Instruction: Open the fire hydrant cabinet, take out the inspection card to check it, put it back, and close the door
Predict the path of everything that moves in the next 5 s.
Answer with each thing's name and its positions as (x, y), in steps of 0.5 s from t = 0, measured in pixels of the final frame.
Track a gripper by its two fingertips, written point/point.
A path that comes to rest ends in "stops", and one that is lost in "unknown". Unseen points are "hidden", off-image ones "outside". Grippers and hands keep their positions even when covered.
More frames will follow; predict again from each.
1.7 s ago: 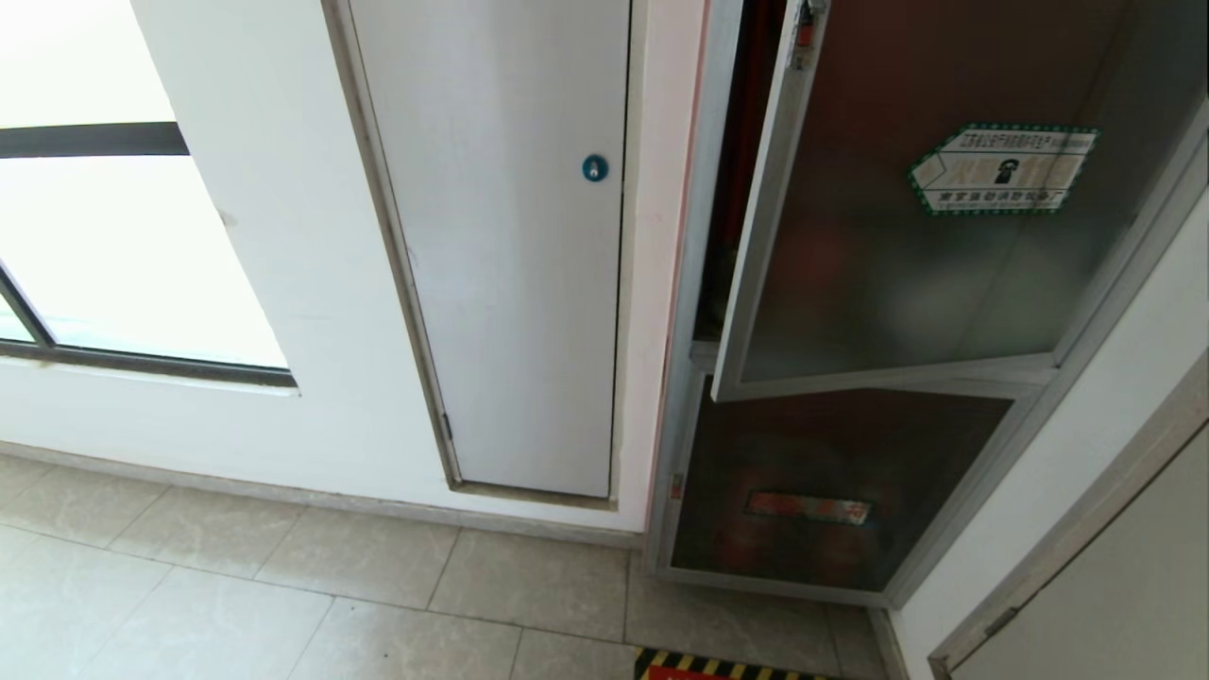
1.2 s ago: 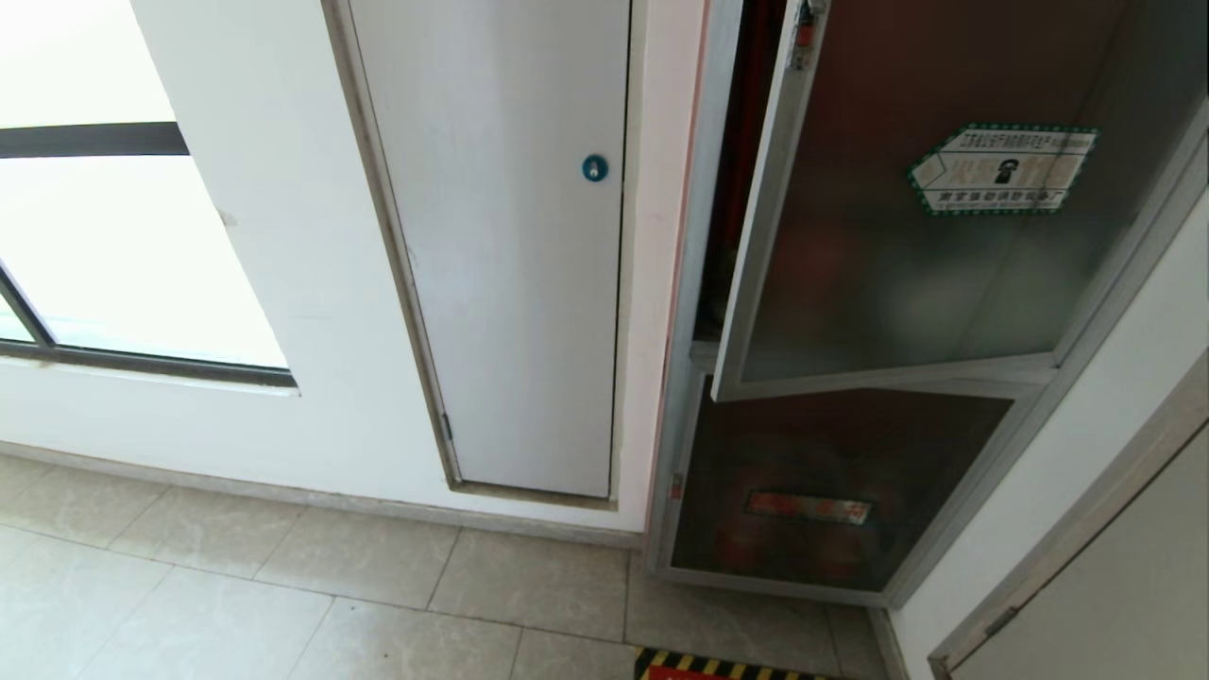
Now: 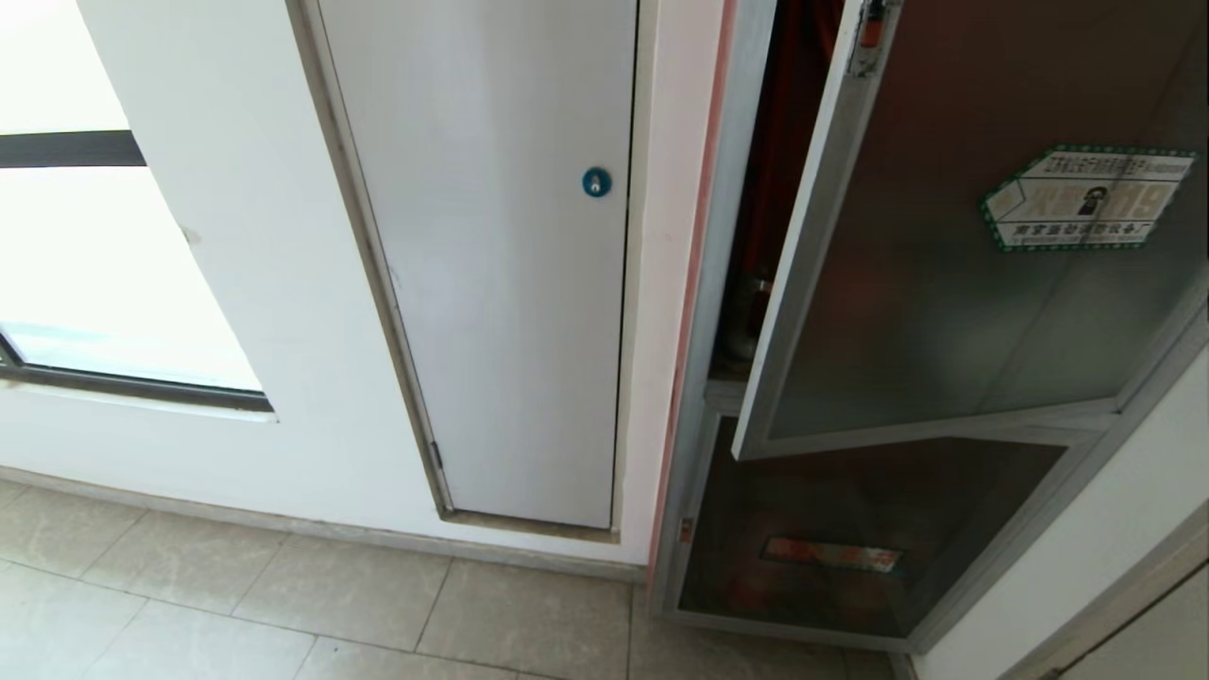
frosted glass cabinet door with sticker: (994, 219) (1020, 258) (1028, 269) (1034, 277) (1037, 281) (1037, 281) (1037, 281) (1037, 281) (1037, 281) (1030, 277) (1015, 263)
robot's right gripper: outside outside outside outside outside outside outside (1154, 440)/(1155, 440) (996, 277)/(997, 277) (923, 230)/(924, 230) (889, 186)/(890, 186)

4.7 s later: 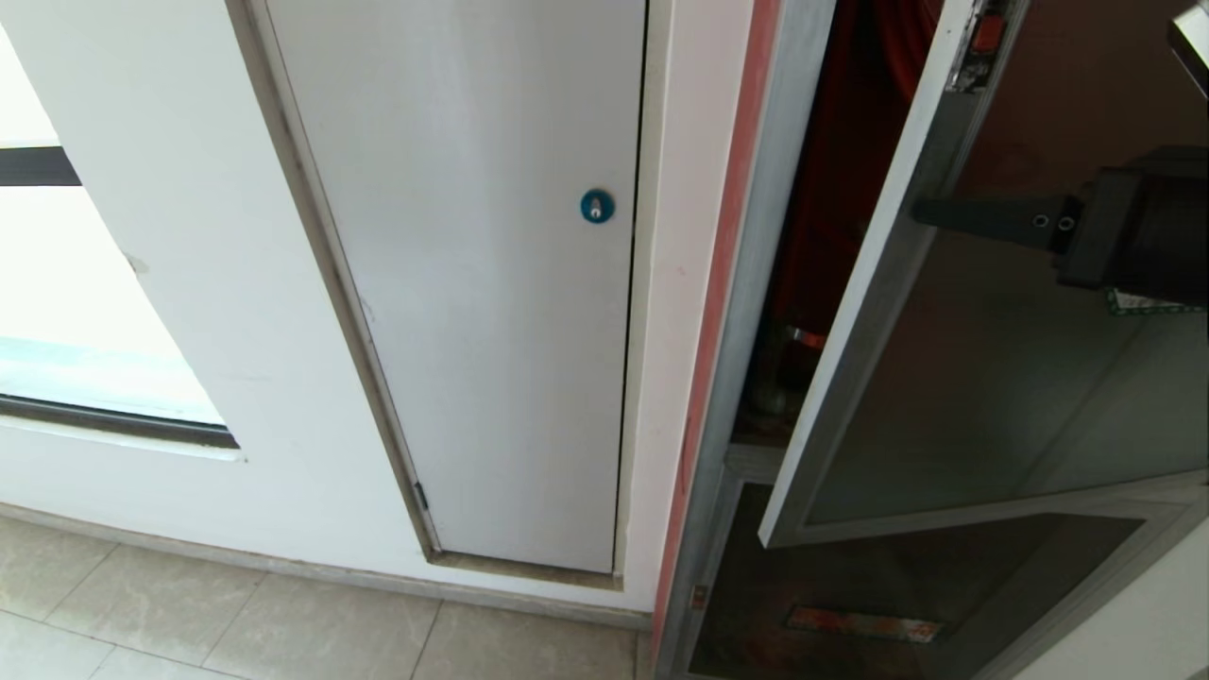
frosted glass cabinet door with sticker: (1026, 274) (1010, 258) (999, 247) (993, 237) stops
robot's right gripper: (911, 211)/(912, 211) (878, 175)/(879, 175) (851, 152)/(852, 152) (830, 147)/(831, 147) (828, 138)/(829, 138) (826, 147)/(828, 147) (826, 128)/(828, 128) (870, 54)/(872, 54) outside outside outside

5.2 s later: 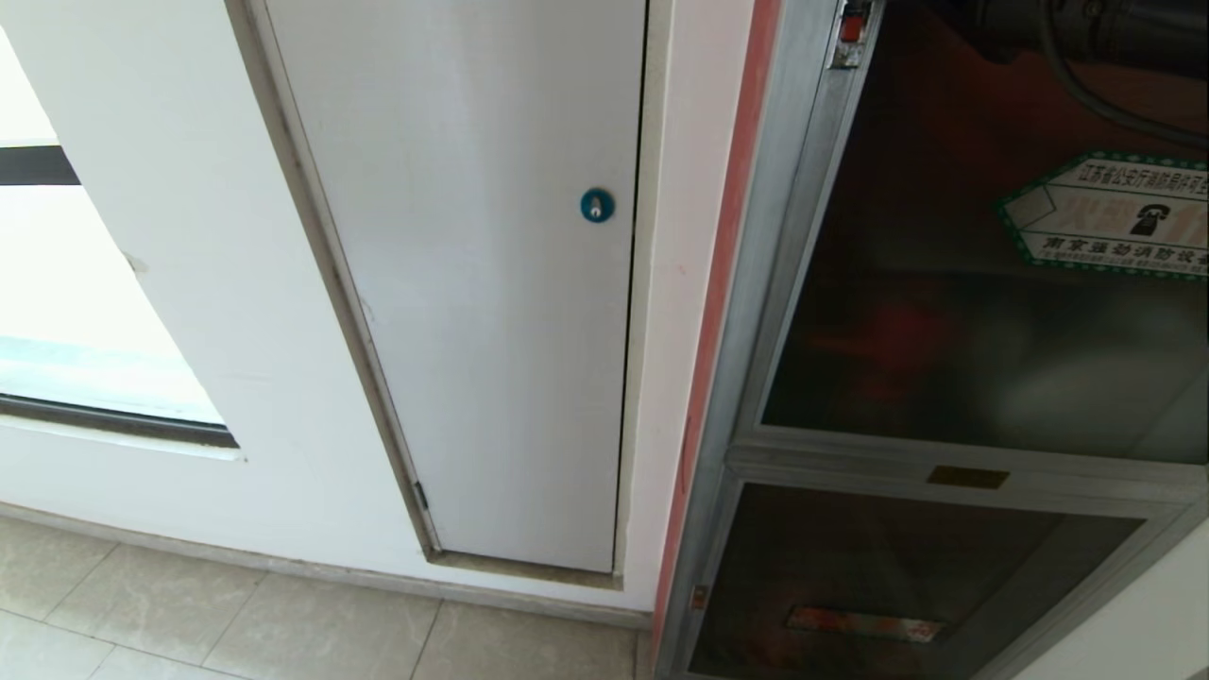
robot's right gripper: outside outside outside (861, 15)/(863, 16) (857, 25)/(859, 26) (850, 35)/(852, 36) (846, 42)/(848, 43) (852, 37)/(853, 38) (864, 18)/(866, 19) (875, 10)/(876, 12) outside

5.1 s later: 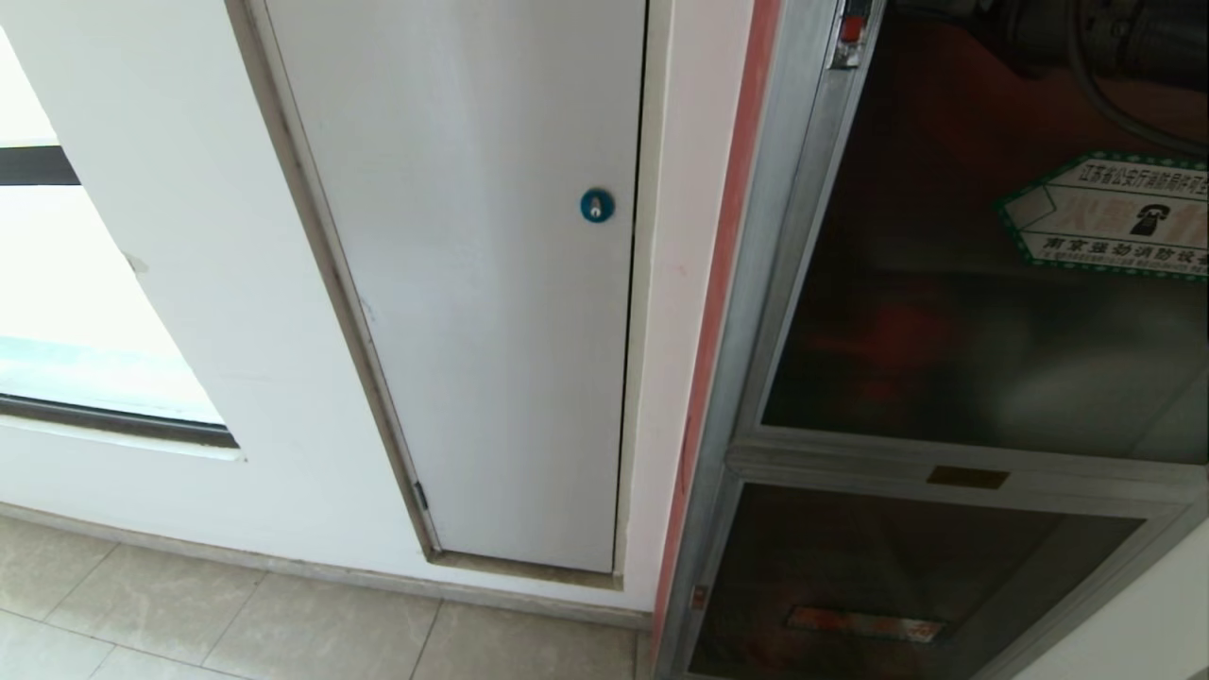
robot's right gripper: outside (942, 13)/(943, 14) (1020, 16)/(1022, 17) (1124, 21)/(1126, 23) outside outside outside outside outside stops

